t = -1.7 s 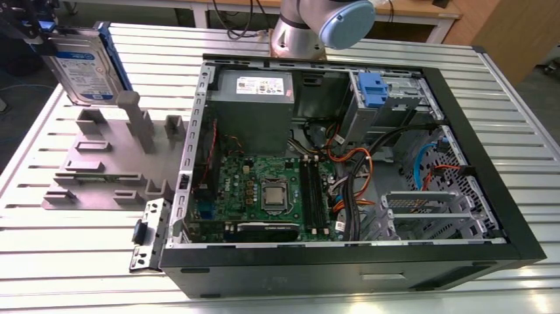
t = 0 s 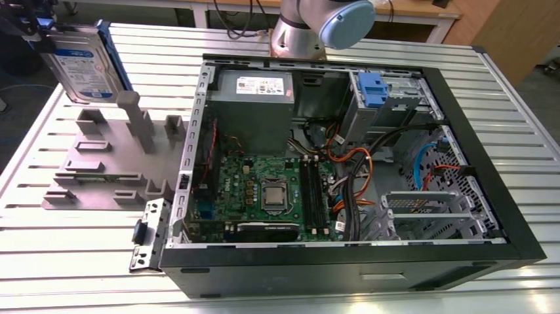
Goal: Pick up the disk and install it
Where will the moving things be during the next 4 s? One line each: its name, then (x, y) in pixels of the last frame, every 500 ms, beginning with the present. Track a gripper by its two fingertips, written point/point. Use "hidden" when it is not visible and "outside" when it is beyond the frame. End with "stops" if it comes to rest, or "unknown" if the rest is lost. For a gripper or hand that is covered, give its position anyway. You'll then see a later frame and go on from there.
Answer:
gripper: (57, 40)/(49, 51) (56, 40)/(48, 50) (56, 39)/(48, 50) (55, 38)/(47, 48) (54, 36)/(46, 46) (54, 35)/(45, 46) (53, 34)/(45, 45) (53, 34)/(44, 44) (51, 31)/(42, 41)

